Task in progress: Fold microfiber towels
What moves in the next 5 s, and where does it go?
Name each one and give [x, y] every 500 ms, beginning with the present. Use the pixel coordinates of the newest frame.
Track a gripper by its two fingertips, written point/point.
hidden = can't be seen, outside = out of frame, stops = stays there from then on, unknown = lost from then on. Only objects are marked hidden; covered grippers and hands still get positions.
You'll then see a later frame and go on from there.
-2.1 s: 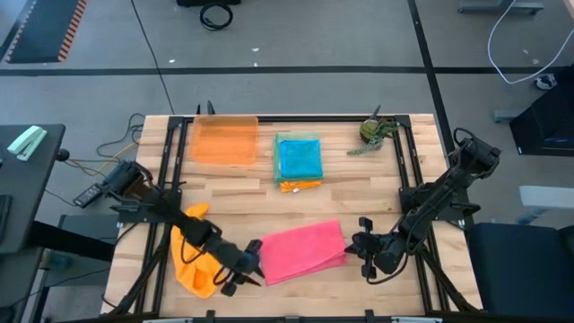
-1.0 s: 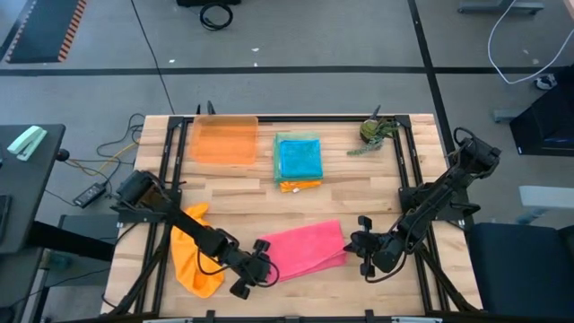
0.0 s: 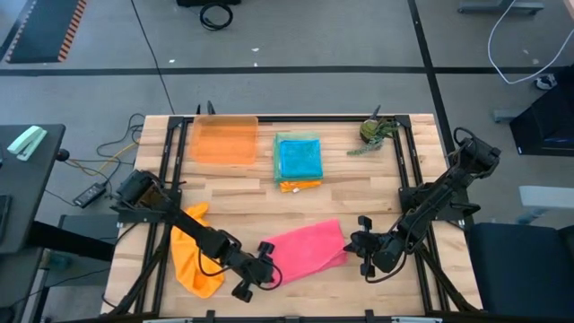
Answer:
robot's left gripper: [273, 281]/[273, 281] [273, 289]/[272, 290] [277, 292]/[276, 295] [278, 272]/[275, 281] [276, 258]/[275, 263] [280, 255]/[279, 259] [278, 261]/[277, 262] [290, 248]/[290, 249] [296, 237]/[296, 237] [288, 256]/[288, 257] [303, 247]/[303, 249]
robot's right gripper: [344, 249]/[344, 249] [344, 249]/[344, 248] [343, 246]/[343, 246] [345, 249]/[345, 248] [344, 255]/[344, 247] [339, 254]/[339, 254] [335, 233]/[335, 233] [329, 230]/[329, 230] [322, 254]/[322, 254] [329, 255]/[329, 255] [336, 254]/[336, 254]

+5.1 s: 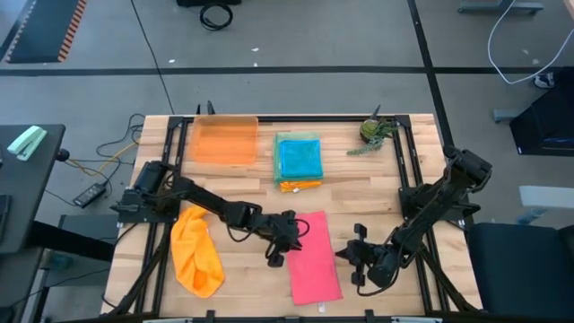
pink microfiber towel: [311, 257] [311, 257] [311, 257] [311, 257] [309, 257] [309, 255] [309, 253] [303, 246] [300, 241] stops
robot's left gripper: [302, 247]/[301, 250] [293, 233]/[292, 239] [292, 226]/[292, 229] [290, 226]/[290, 228] [288, 225]/[287, 227] [290, 220]/[290, 223] [283, 222]/[283, 224] [287, 202]/[287, 203] [289, 207]/[289, 208] [276, 263]/[273, 267] [279, 272]/[272, 281]
robot's right gripper: [336, 254]/[336, 254] [331, 253]/[331, 253] [319, 221]/[319, 220] [321, 215]/[321, 214] [322, 213]/[322, 213] [321, 216]/[321, 216] [314, 214]/[314, 214] [316, 207]/[316, 207] [320, 212]/[320, 211] [325, 268]/[325, 267] [315, 293]/[312, 281]

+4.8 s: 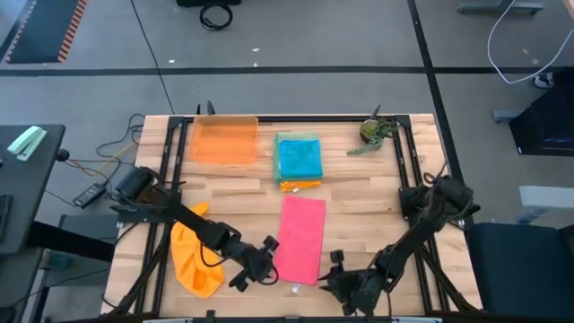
robot's left gripper: [275, 270]/[271, 277] [278, 273]/[270, 283] [278, 273]/[272, 282] [278, 269]/[275, 274] [275, 275]/[275, 276] [276, 282]/[276, 283] [282, 263]/[282, 263] [286, 228]/[286, 228] [283, 219]/[283, 223] [282, 209]/[282, 216] [283, 223]/[283, 223]
robot's right gripper: [320, 287]/[318, 280] [311, 292]/[309, 278] [315, 294]/[312, 281] [316, 291]/[314, 281] [315, 282]/[315, 281] [324, 284]/[324, 284] [314, 251]/[314, 251] [314, 221]/[314, 221] [313, 216]/[313, 215] stops

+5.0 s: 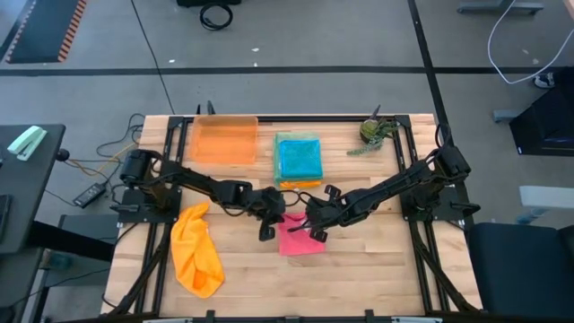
robot's left gripper: [283, 223]/[283, 223] [282, 219]/[282, 219] [285, 209]/[285, 210] [287, 241]/[287, 241] [285, 241]/[285, 243] [287, 255]/[287, 256] [285, 253]/[285, 253] [291, 241]/[291, 243] [290, 219]/[290, 220] [288, 208]/[289, 211] [271, 210]/[277, 220]
robot's right gripper: [313, 214]/[313, 213] [315, 208]/[318, 202] [307, 238]/[307, 236] [315, 244]/[315, 243] [315, 243]/[315, 243] [311, 221]/[311, 220] [315, 217]/[315, 216] [311, 221]/[312, 220] [319, 246]/[319, 245] [320, 244]/[320, 243] [333, 221]/[337, 212]

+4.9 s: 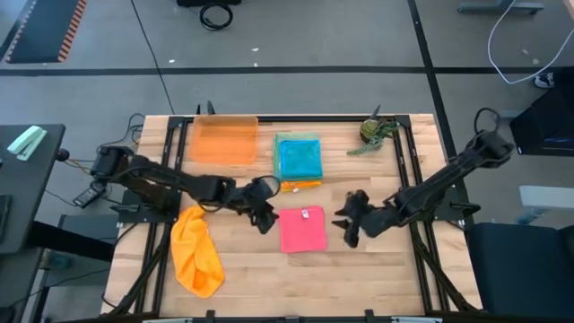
pink microfiber towel: [302, 230] [302, 230] [302, 230] [302, 230] [303, 231] [303, 221] [302, 192] [300, 167] [298, 158] stops
robot's left gripper: [275, 210]/[279, 218] [268, 209]/[277, 216] [275, 213]/[285, 220] [281, 215]/[291, 223] [284, 219]/[288, 224] [290, 220]/[290, 220] [295, 189]/[295, 189] [295, 151]/[295, 152] [288, 148]/[289, 148] [285, 138]/[291, 145] [284, 138]/[288, 145]
robot's right gripper: [331, 223]/[334, 215] [335, 217]/[341, 210] [327, 218]/[335, 212] [312, 218]/[321, 212] [311, 218]/[316, 214] [311, 214]/[312, 214] [314, 184]/[314, 184] [315, 148]/[315, 148] [309, 143]/[309, 143] [311, 142]/[313, 141] [313, 134]/[321, 131]

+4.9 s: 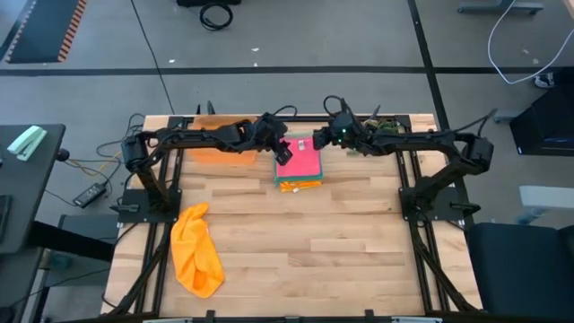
orange microfiber towel: [196, 252] [196, 252] [196, 252] [196, 252] [196, 252] [196, 252] [196, 252] [202, 253] [235, 257] [268, 261] [287, 264]
robot's left gripper: [285, 137]/[290, 144] [282, 146]/[282, 146] [281, 137]/[283, 141] [267, 191]/[268, 196] [235, 242]/[235, 249] [217, 263]/[216, 274] [215, 274]/[213, 285] [215, 275]/[213, 284] [237, 284]/[237, 285] [288, 250]/[287, 251] [247, 257]/[247, 257]
robot's right gripper: [313, 132]/[321, 130] [313, 147]/[314, 147] [313, 141]/[313, 141] [303, 185]/[303, 185] [309, 209]/[310, 209] [312, 223]/[313, 223] [313, 224]/[314, 224] [313, 224]/[314, 224] [315, 229]/[315, 228] [339, 220]/[339, 219] [313, 232]/[314, 229]

